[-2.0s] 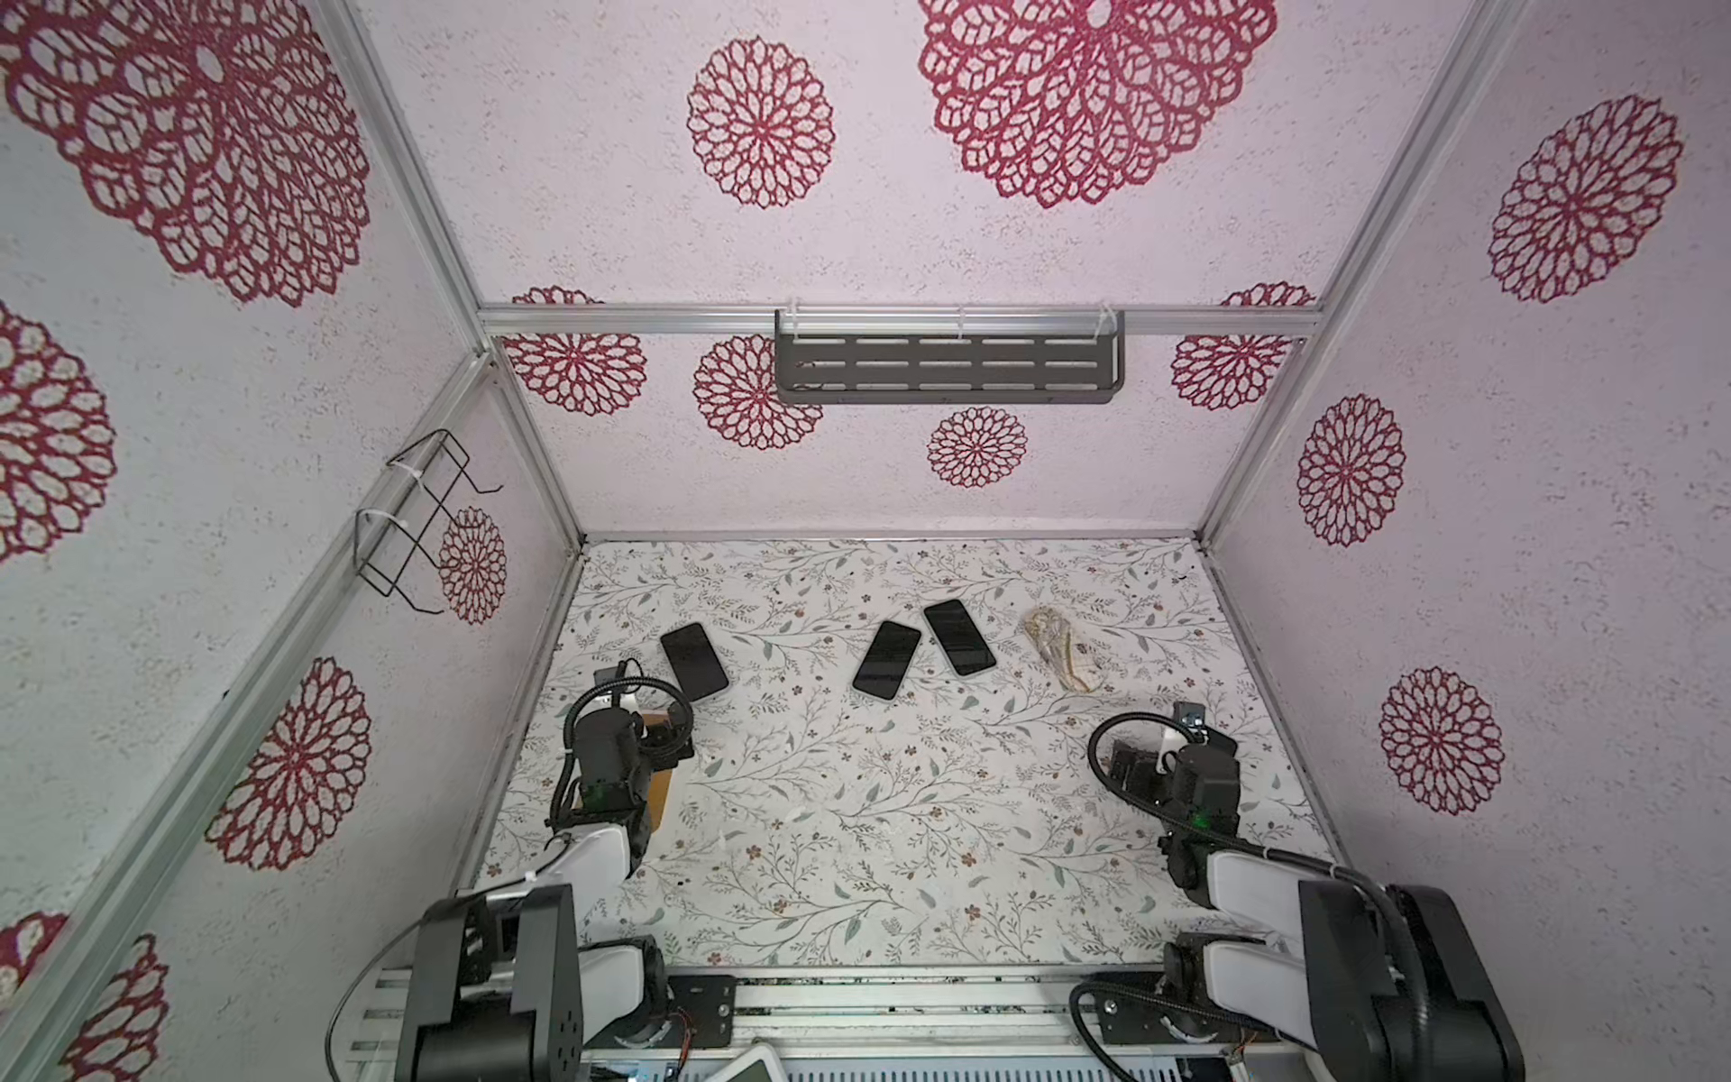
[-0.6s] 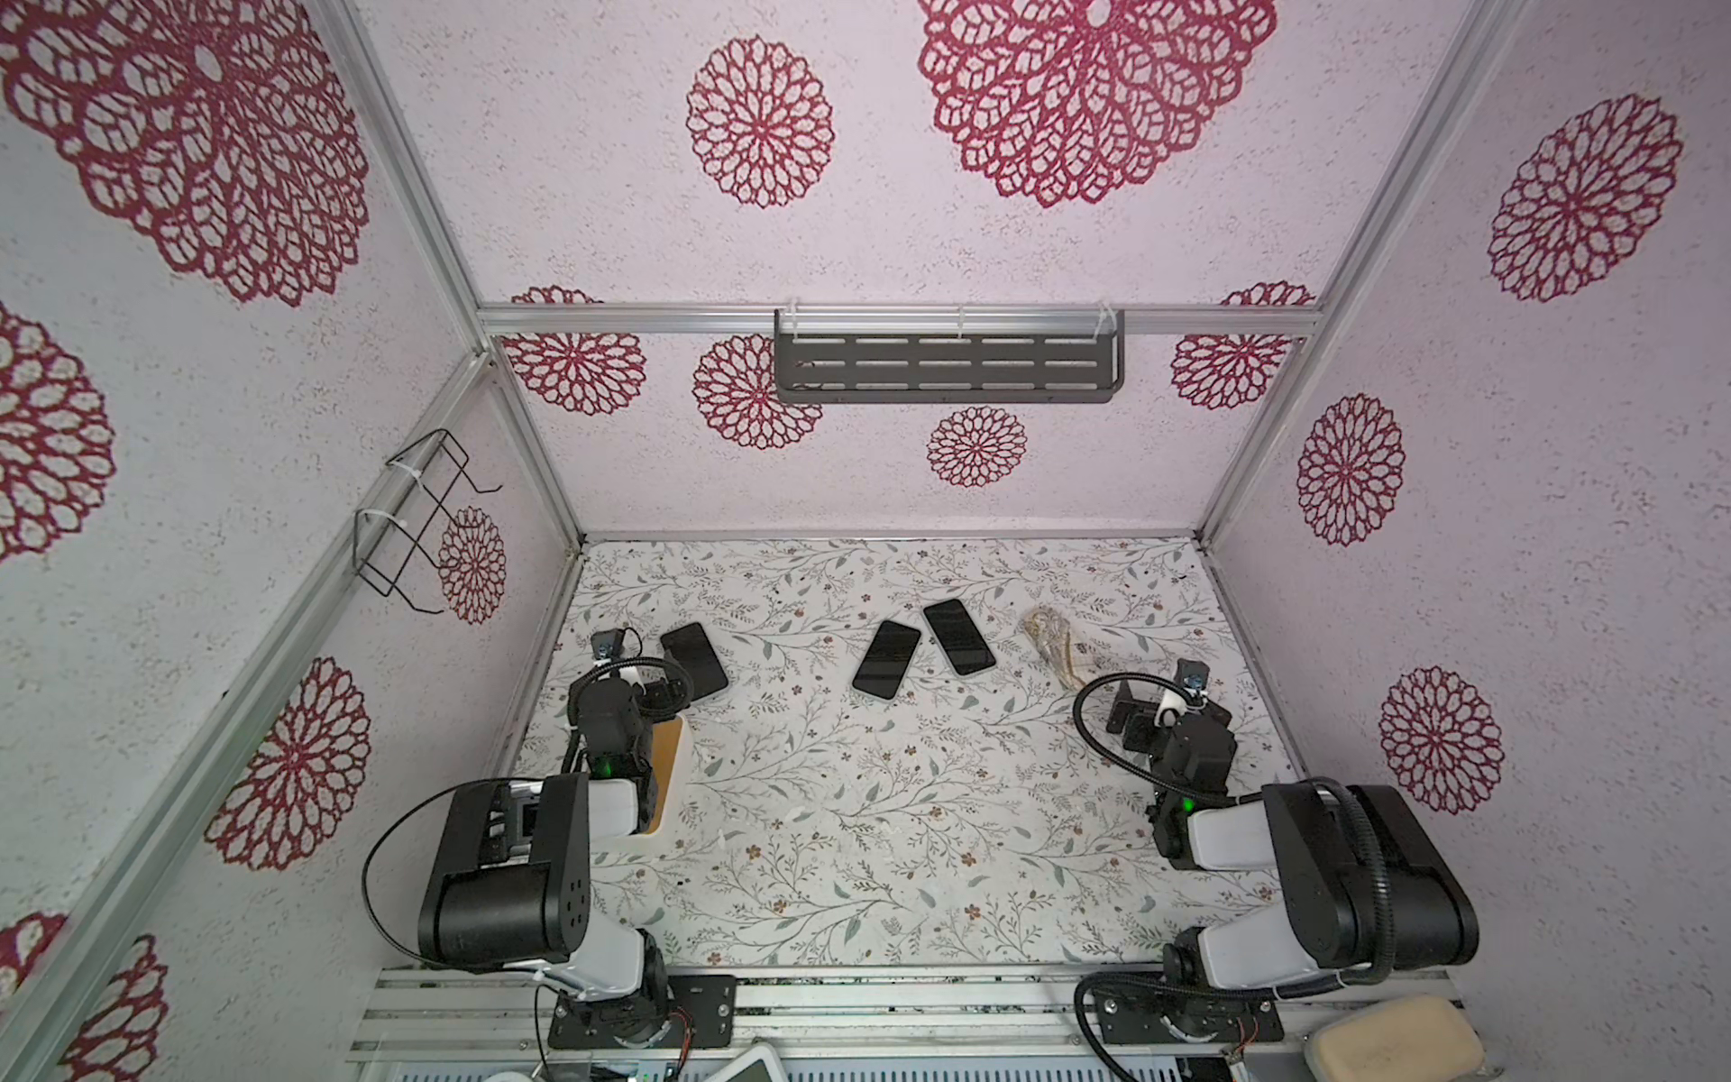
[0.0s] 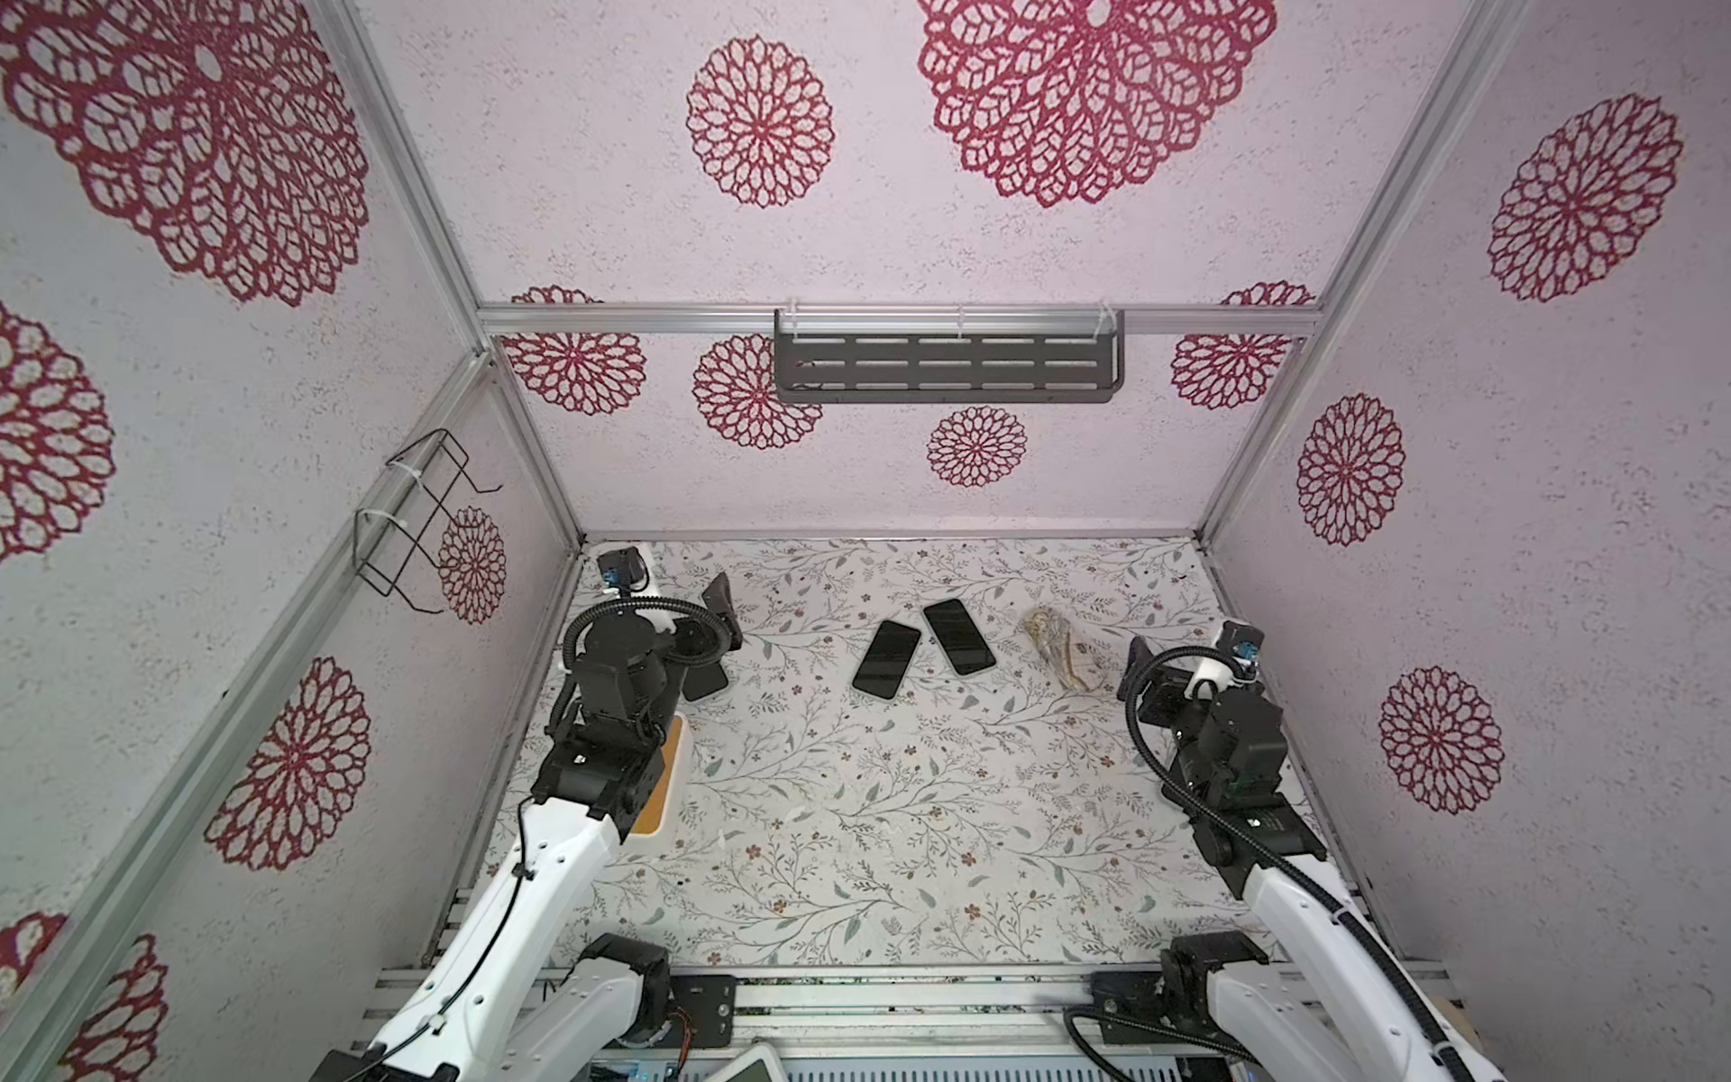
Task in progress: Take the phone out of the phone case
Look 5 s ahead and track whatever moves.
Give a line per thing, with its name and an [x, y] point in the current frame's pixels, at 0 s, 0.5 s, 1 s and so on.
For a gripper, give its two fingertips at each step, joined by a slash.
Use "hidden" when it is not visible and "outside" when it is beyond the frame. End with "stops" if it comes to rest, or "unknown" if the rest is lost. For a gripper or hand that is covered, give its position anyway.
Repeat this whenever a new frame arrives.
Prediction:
black phone in pale case: [960, 636] [960, 636] [960, 636] [960, 636] [960, 636] [960, 636] [960, 636] [961, 637] [965, 649] [953, 643] [902, 669]
robot's left gripper: [650, 593]/[726, 580] [675, 651]/[747, 643] [694, 678]/[763, 672] [691, 680]/[760, 673] [684, 682]/[751, 671] [684, 679]/[750, 668] [688, 680]/[753, 668] [705, 685]/[765, 669] [761, 675]/[809, 653] [821, 671]/[858, 642] [846, 667]/[870, 633]
robot's right gripper: [1132, 643]/[1206, 659] [1069, 693]/[1138, 699] [991, 674]/[1054, 668] [946, 663]/[1002, 652] [939, 663]/[993, 649] [938, 657]/[987, 642] [941, 653]/[983, 640] [943, 652]/[982, 640] [950, 667]/[990, 656] [935, 660]/[974, 649] [887, 696]/[922, 677]

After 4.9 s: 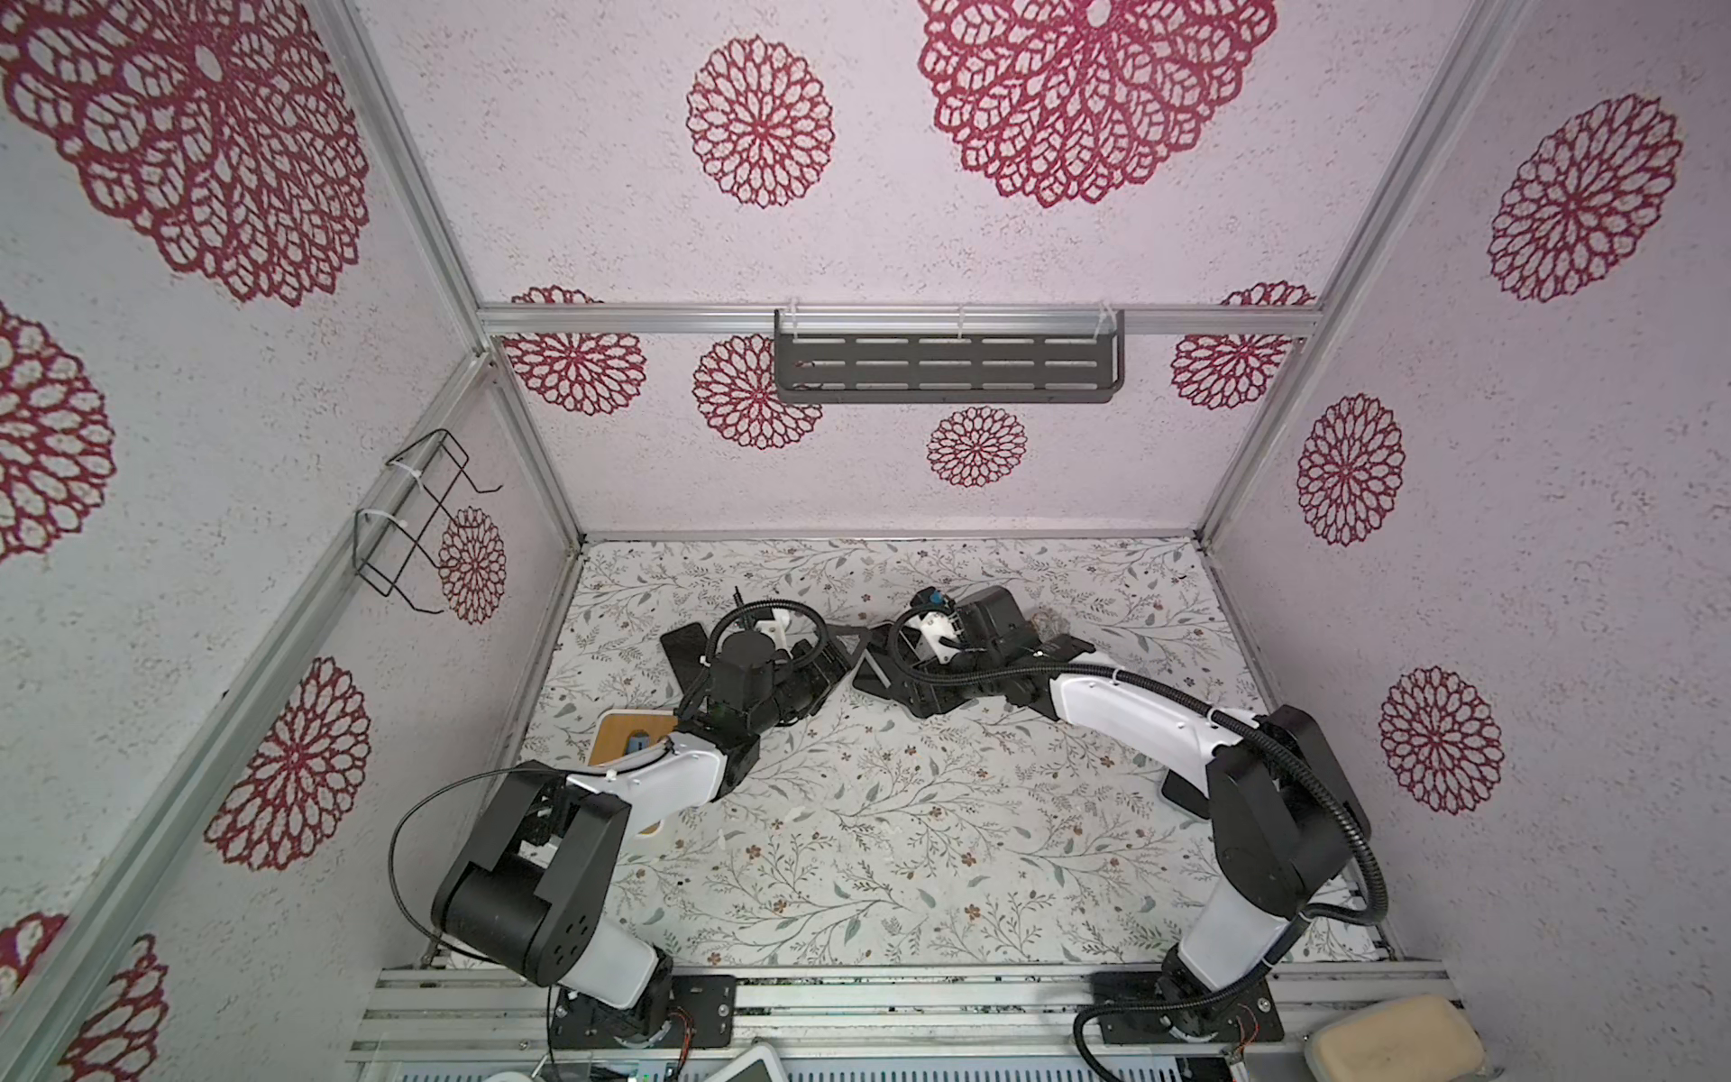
black phone in pale case: [903, 668] [895, 674] [886, 676] [868, 674] [802, 610] [830, 617] [843, 615] [849, 616] stops
robot's left gripper: [843, 668]/[870, 634] [855, 660]/[869, 634] [861, 660]/[864, 652] [838, 658]/[840, 652] [748, 584]/[749, 582] [785, 598]/[785, 596] [799, 595]/[799, 593] [808, 597]/[808, 595] stops
robot's right gripper: [893, 690]/[929, 672] [883, 702]/[917, 682] [878, 704]/[911, 683] [872, 706]/[912, 678] [913, 699]/[953, 677] [905, 694]/[921, 675] [893, 696]/[897, 681] [880, 697]/[883, 687] stops

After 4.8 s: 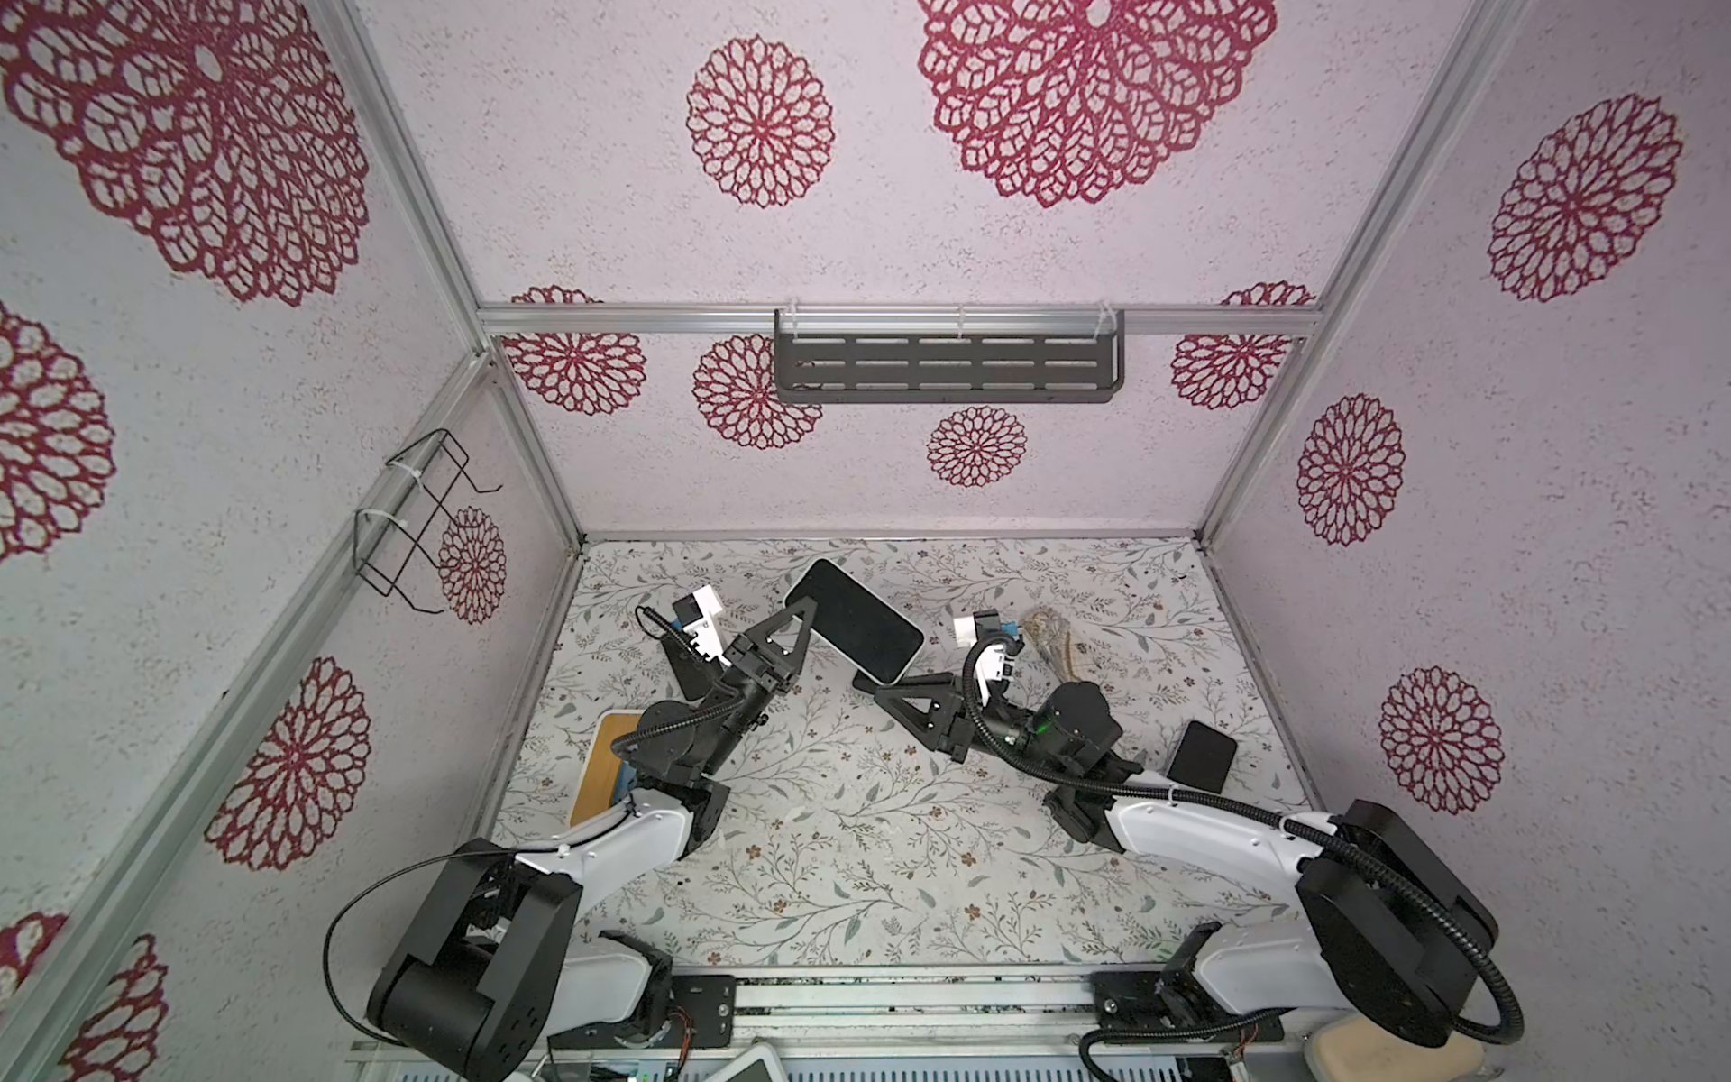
black phone in pale case: [855, 622] [855, 622] [860, 621] [869, 620] [869, 619] [839, 634] [836, 670] [850, 694] stops
robot's left gripper: [814, 605]/[813, 603] [813, 607]/[812, 606] [822, 613]/[821, 611] [830, 604]/[830, 600] [837, 602]/[839, 597] [792, 578]/[795, 577] [832, 633]/[835, 636] [839, 650]/[842, 654] stops
robot's right gripper: [877, 694]/[879, 686] [878, 689]/[879, 687] [883, 698]/[885, 695] [890, 685]/[894, 681] [895, 687]/[903, 678] [924, 733]/[970, 694] [894, 764]/[918, 713] [894, 774]/[905, 719] [885, 764]/[888, 728] [881, 764]/[880, 738] [878, 764]/[877, 742]

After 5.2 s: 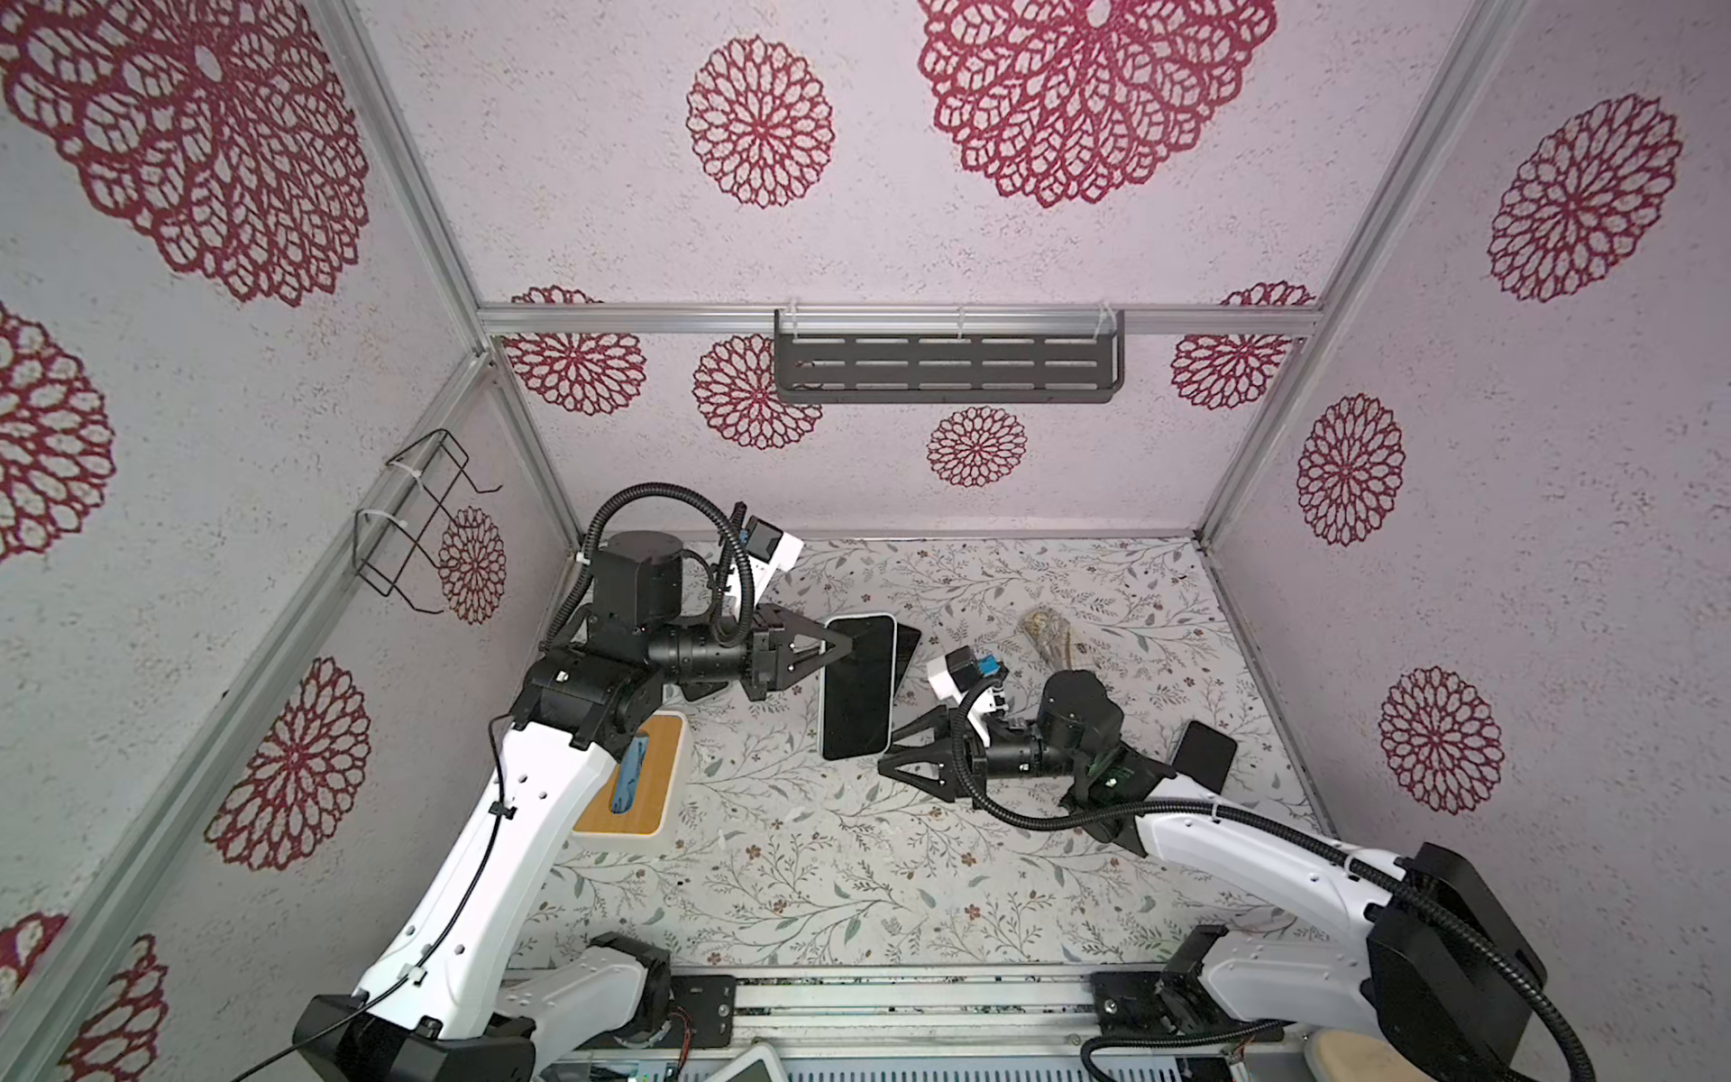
black phone in pale case: [857, 687] [858, 691] [862, 695] [870, 680] [878, 664] stops
robot's left gripper: [846, 641]/[850, 645] [848, 645]/[852, 649] [851, 648]/[855, 652] [862, 629]/[865, 631] [873, 611]/[876, 612] [880, 609]/[882, 610] [883, 606]/[885, 606] [884, 606]/[887, 605] [885, 618]/[888, 616] stops
robot's right gripper: [878, 768]/[878, 748] [878, 768]/[878, 749] [877, 762]/[876, 755] [880, 752]/[880, 746] [883, 736]/[884, 728] [887, 736]/[889, 727] [885, 739]/[888, 724] [883, 736]/[887, 717] [891, 750]/[904, 707] [891, 745]/[895, 729] [888, 754]/[895, 715]

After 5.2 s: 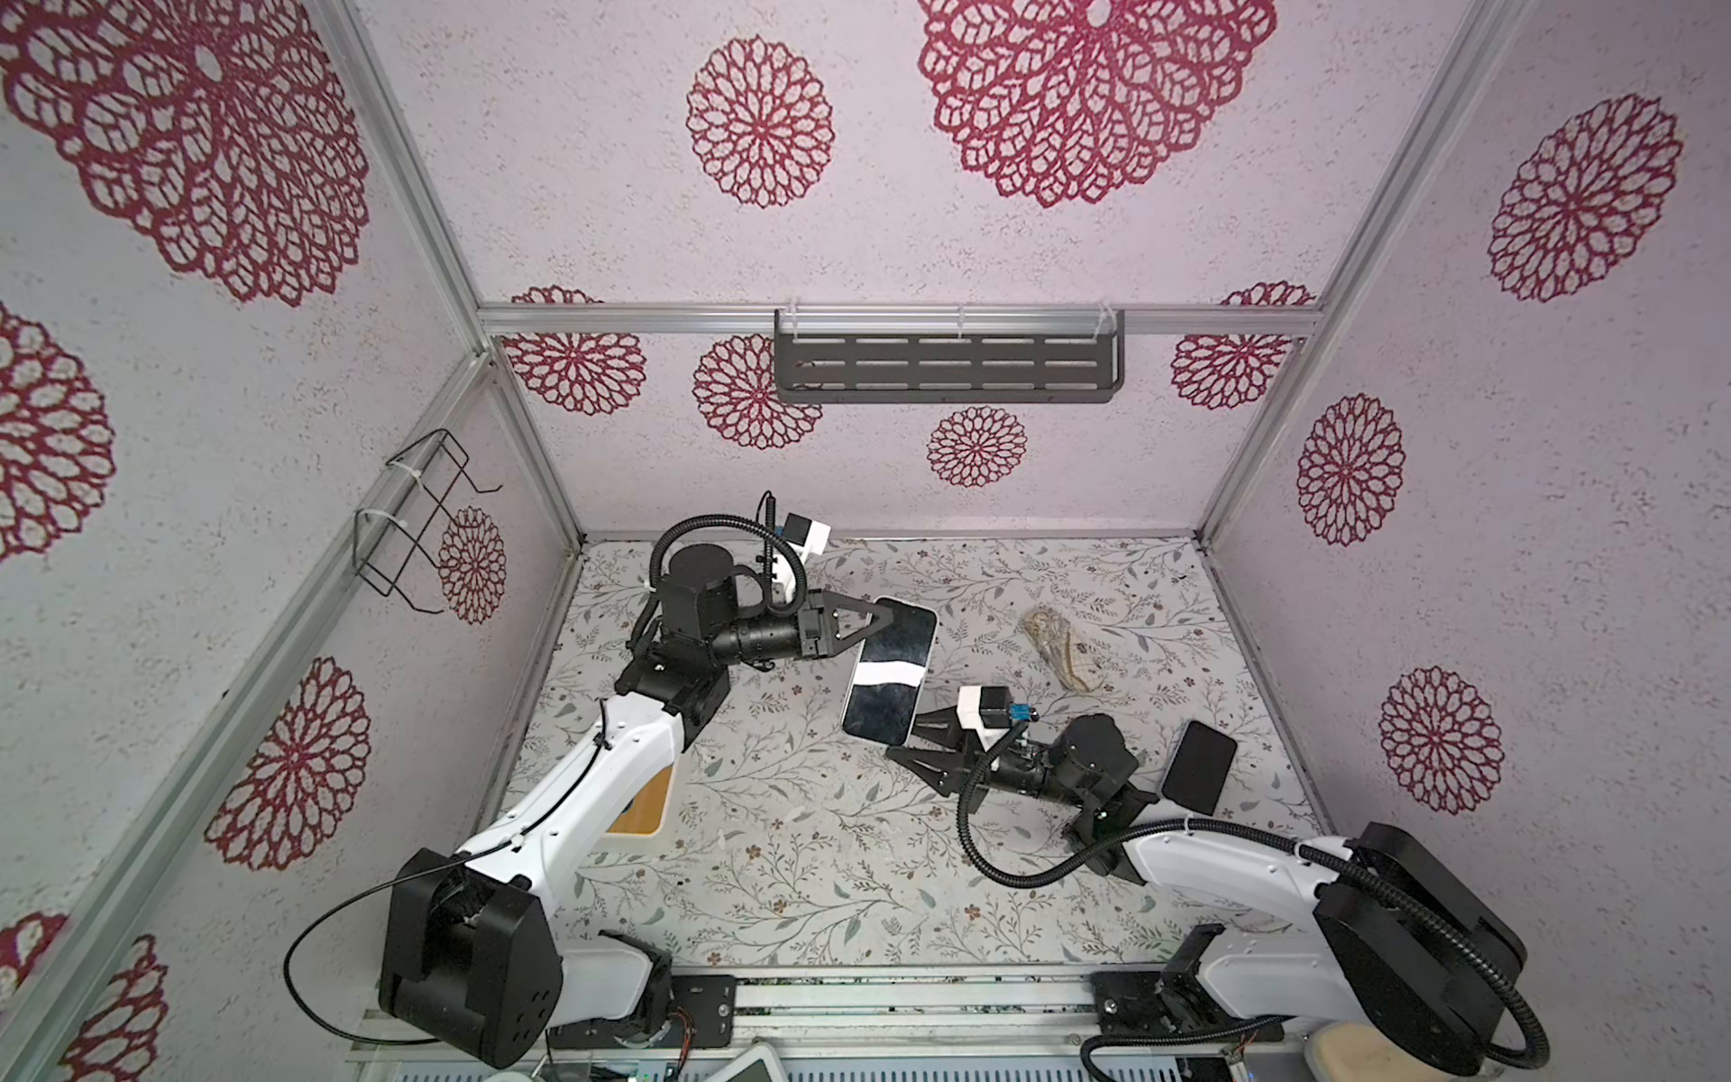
black phone in pale case: [890, 674] [890, 674] [895, 684] [897, 682] [902, 680] [904, 689] [892, 710] [875, 724] [871, 720] [869, 696] [867, 670]
robot's left gripper: [889, 618]/[891, 618] [891, 617]/[893, 617] [897, 629]/[899, 629] [898, 627]/[901, 628] [911, 623]/[914, 623] [920, 631]/[923, 630] [906, 651]/[909, 650] [880, 677]/[883, 679] [881, 670]/[884, 672] [848, 630]/[851, 630] [838, 607]/[840, 607]
robot's right gripper: [888, 749]/[893, 723] [889, 752]/[890, 740] [886, 762]/[890, 729] [896, 757]/[897, 738] [896, 755]/[898, 740] [893, 752]/[895, 741] [921, 762]/[945, 710] [962, 700]/[995, 659] [948, 715]/[971, 677] [950, 731]/[958, 702] [932, 729]/[928, 722]

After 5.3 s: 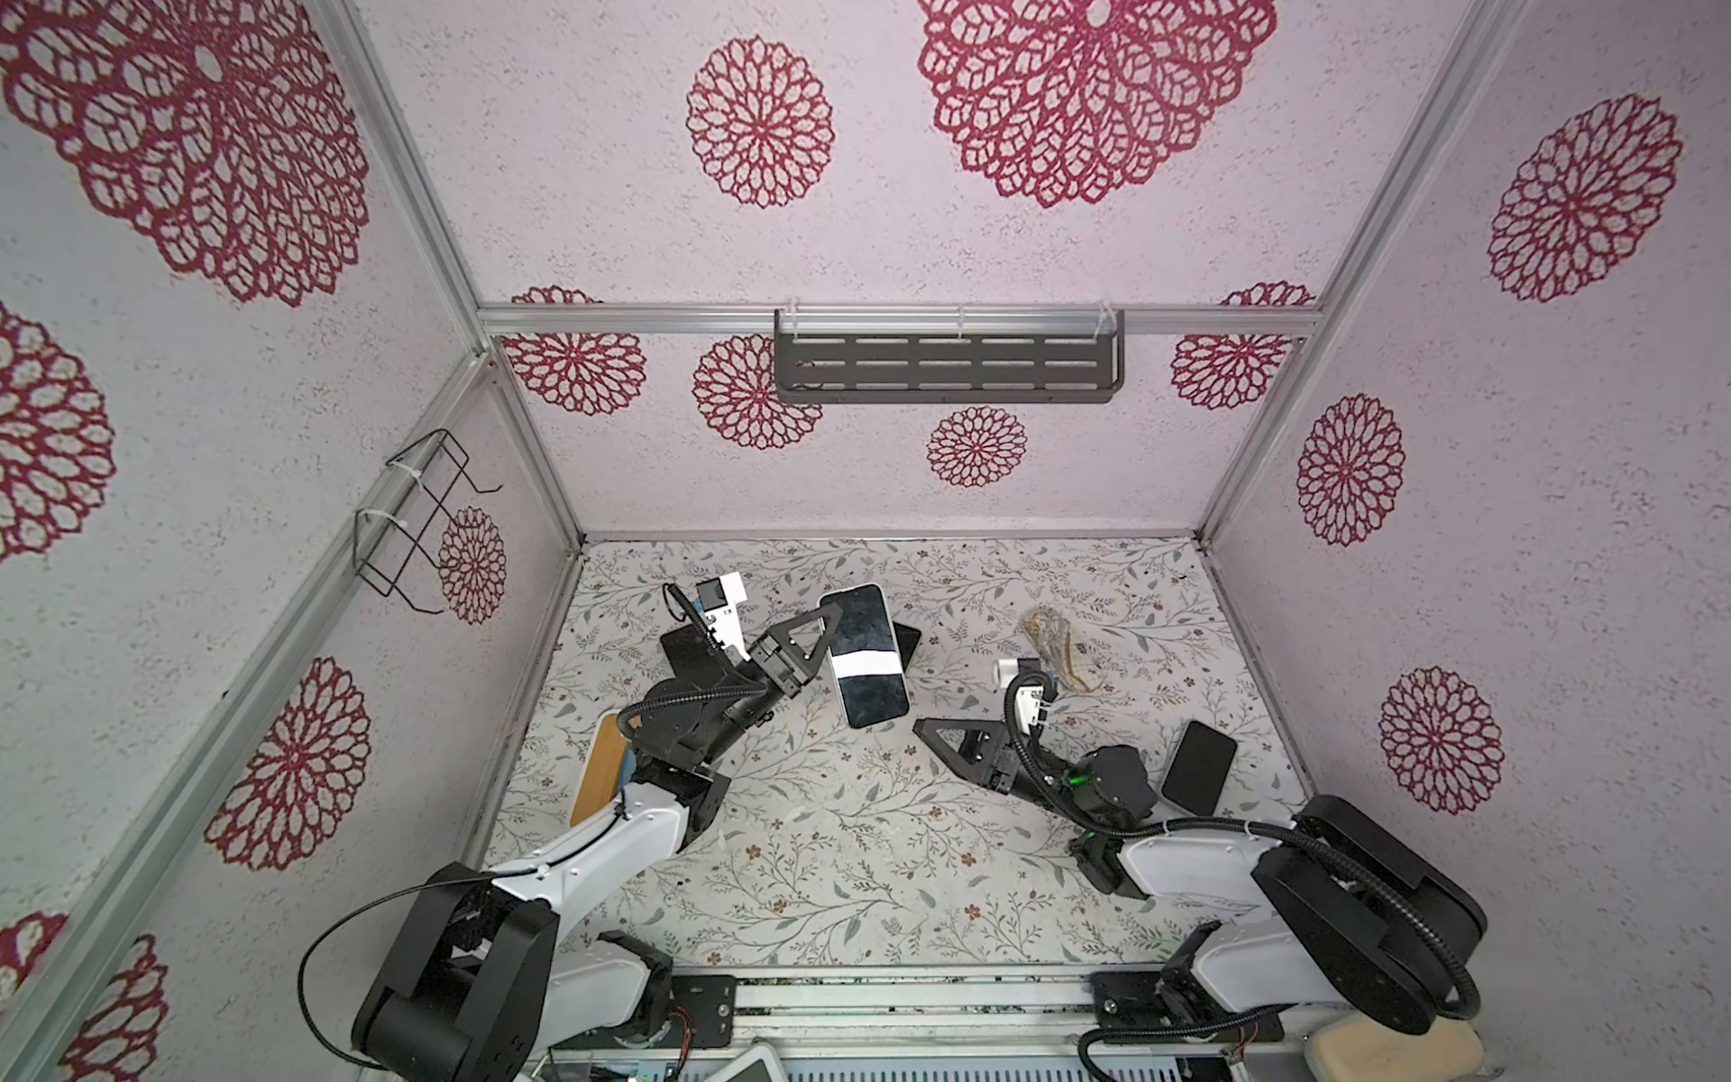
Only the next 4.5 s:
robot's right gripper: [923, 726]/[914, 726] [904, 725]/[896, 726] [898, 722]/[891, 723] [894, 718]/[889, 720] [893, 718]/[889, 720] [892, 722]/[888, 724] stops

